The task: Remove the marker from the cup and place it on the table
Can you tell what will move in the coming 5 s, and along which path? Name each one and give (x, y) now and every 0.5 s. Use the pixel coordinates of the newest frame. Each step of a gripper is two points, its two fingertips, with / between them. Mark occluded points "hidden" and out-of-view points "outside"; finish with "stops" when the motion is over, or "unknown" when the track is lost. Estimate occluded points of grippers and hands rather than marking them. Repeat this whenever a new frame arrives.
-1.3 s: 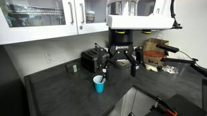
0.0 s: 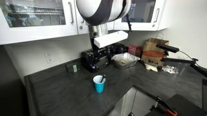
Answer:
gripper: (109, 64)/(96, 71) (99, 68)/(91, 76) (97, 69)/(90, 77) (99, 71)/(95, 78) (97, 76)/(95, 79) (99, 76)/(96, 81) (99, 78)/(98, 80) (101, 79)/(101, 82) (102, 80)/(102, 82) (103, 80)/(103, 81) (102, 76)/(102, 78)

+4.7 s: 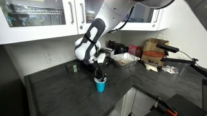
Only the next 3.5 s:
black marker: (102, 81) (103, 77) (106, 71) (112, 71) (113, 75) (112, 75) (114, 77) (115, 80)
gripper: (103, 79)/(103, 81) (104, 74)/(103, 76) (106, 66)/(106, 67) (116, 69)/(115, 70) (114, 74)/(113, 75) (113, 75)/(111, 76) (116, 74)/(114, 74) (118, 74)/(112, 76)

